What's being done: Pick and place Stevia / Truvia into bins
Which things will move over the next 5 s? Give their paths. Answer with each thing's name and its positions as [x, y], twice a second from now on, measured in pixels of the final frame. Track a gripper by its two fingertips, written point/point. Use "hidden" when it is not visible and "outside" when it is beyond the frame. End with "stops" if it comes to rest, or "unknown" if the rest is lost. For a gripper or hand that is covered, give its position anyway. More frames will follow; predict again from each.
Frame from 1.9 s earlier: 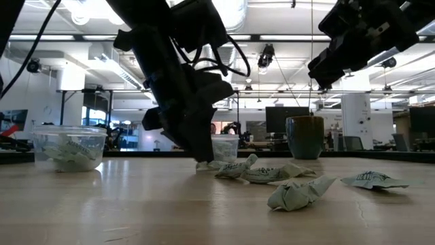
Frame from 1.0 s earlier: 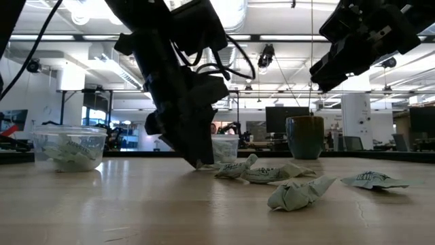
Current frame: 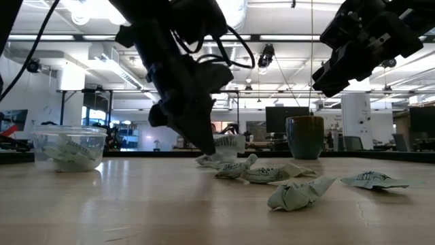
green Stevia packet: [228, 144] [177, 123] [126, 101] [91, 96] [81, 116] [70, 136] [65, 144] stops
robot's left gripper: [211, 153]/[211, 153] [194, 111]/[194, 111] [116, 90]/[116, 90] [66, 91]/[66, 91] [47, 112]/[47, 112] [52, 114]/[53, 115] [86, 93]/[87, 90] [109, 81]/[109, 79] [108, 57]/[107, 52] [95, 53]/[94, 47] [97, 53]/[94, 48]
robot's right gripper: [318, 84]/[314, 88] [316, 82]/[313, 86] [316, 84]/[312, 87] [315, 84]/[312, 87] [314, 83]/[311, 87] [310, 78]/[307, 81] [320, 77]/[315, 81] [294, 62]/[290, 67] [226, 89]/[225, 97] [201, 121]/[205, 126] [210, 134]/[215, 137]

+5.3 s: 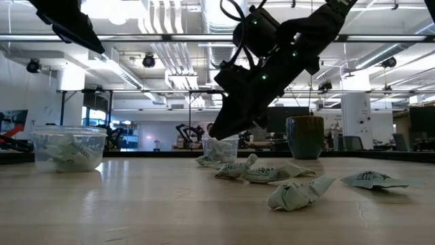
crumpled Truvia packet: [209, 161] [209, 161] [210, 161] [212, 161] [213, 161] [214, 161] [214, 161] [213, 161] [213, 160] [212, 150] [212, 129]
robot's left gripper: [101, 50]/[98, 44] [104, 49]/[101, 43] [106, 47]/[103, 41] [106, 46]/[103, 41] [107, 46]/[104, 41] [107, 47]/[104, 41] [107, 47]/[104, 42] [107, 47]/[104, 42] [107, 47]/[104, 42] [109, 55]/[106, 51] [110, 58]/[107, 55]
robot's right gripper: [211, 136]/[216, 138] [212, 137]/[217, 140] [215, 148]/[219, 150] [203, 161]/[208, 162] [212, 158]/[215, 159] [211, 156]/[214, 157] [209, 149]/[215, 150] [211, 161]/[220, 161] [213, 161]/[218, 161] [213, 155]/[213, 155] [211, 119]/[211, 119]

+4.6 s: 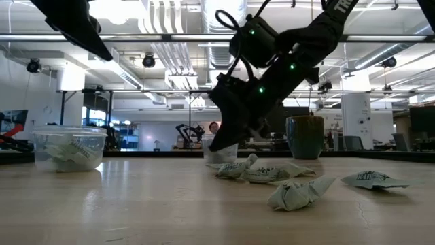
crumpled Truvia packet: [212, 148] [211, 124] [219, 132] [219, 137] [219, 141] [219, 145] stops
green Stevia packet: [220, 166] [220, 166] [220, 166] [220, 166] [220, 166] [220, 166] [220, 166] [220, 166] [220, 165] [221, 161] [224, 151]
robot's left gripper: [109, 57]/[107, 53] [110, 58]/[107, 54] [112, 55]/[109, 51] [114, 54]/[112, 50] [130, 44]/[130, 39] [175, 41]/[175, 35] [192, 85]/[191, 80] [216, 104]/[215, 100] [217, 142]/[212, 142] [225, 157]/[221, 159] [228, 169]/[225, 171]
robot's right gripper: [212, 150]/[212, 150] [213, 120]/[213, 120] [224, 129]/[224, 129] [223, 132]/[227, 132] [233, 94]/[235, 96] [270, 89]/[269, 91] [299, 93]/[297, 97] [318, 87]/[315, 90] [322, 85]/[319, 89] stops

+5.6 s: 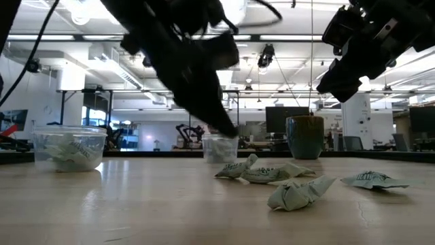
green Stevia packet: [228, 140] [157, 112] [97, 95] [78, 117] [60, 139] [56, 144] stops
twisted green Stevia packet: [236, 168] [236, 168] [236, 168] [236, 168] [236, 168] [236, 168] [236, 168] [237, 169] [240, 170] [234, 157] [214, 122]
robot's left gripper: [234, 138]/[234, 138] [154, 90]/[154, 90] [92, 95]/[92, 95] [68, 116]/[68, 115] [77, 109]/[70, 104] [153, 57]/[150, 45] [225, 90]/[222, 83] [240, 135]/[236, 132] [235, 166]/[229, 168] [229, 169]/[229, 169] [238, 131]/[238, 131]
robot's right gripper: [321, 86]/[319, 90] [316, 89]/[314, 92] [313, 88]/[312, 91] [309, 85]/[308, 88] [310, 84]/[309, 88] [315, 96]/[312, 99] [304, 101]/[301, 104] [325, 101]/[322, 105] [340, 97]/[336, 102] stops

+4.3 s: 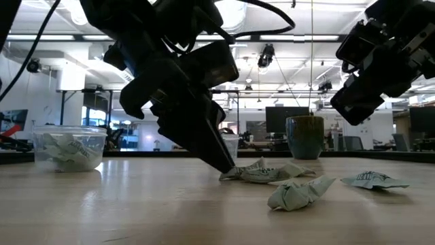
twisted green Stevia packet: [242, 171] [222, 136] [202, 101] [142, 114] [83, 127] [70, 131] [69, 133] stops
robot's left gripper: [231, 168]/[229, 169] [228, 167]/[228, 167] [197, 100]/[197, 100] [110, 92]/[110, 92] [76, 114]/[76, 114] [64, 126]/[64, 125] [99, 95]/[98, 87] [138, 75]/[138, 62] [137, 75]/[137, 62] [121, 81]/[119, 69] [119, 84]/[115, 73]
robot's right gripper: [344, 97]/[340, 102] [340, 100]/[336, 104] [340, 100]/[336, 104] [334, 102]/[331, 106] [334, 102]/[331, 106] [334, 102]/[331, 105] [331, 102]/[328, 106] [341, 103]/[334, 108] [301, 141]/[291, 146] [275, 161]/[271, 166] [287, 170]/[282, 170]

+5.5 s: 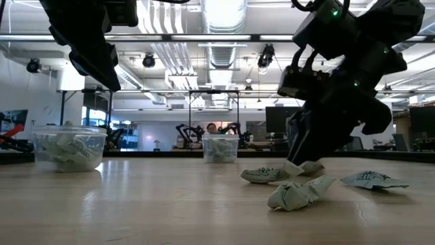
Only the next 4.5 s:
crumpled Truvia packet: [308, 167] [306, 165] [286, 135] [232, 101] [223, 128] [223, 134] [223, 140] [223, 144] stops
robot's left gripper: [117, 87]/[114, 76] [118, 86]/[114, 76] [118, 86]/[115, 75] [121, 86]/[118, 75] [118, 87]/[115, 76] [113, 89]/[109, 80] [114, 89]/[111, 80] [123, 83]/[120, 74] [181, 37]/[180, 23] [235, 51]/[236, 35]
robot's right gripper: [296, 178]/[291, 176] [295, 178]/[295, 178] [275, 140]/[275, 140] [231, 105]/[231, 105] [221, 129]/[221, 129] [220, 140]/[220, 140] [216, 136]/[218, 135] [219, 89]/[221, 92] [282, 78]/[279, 83] [332, 82]/[326, 88]

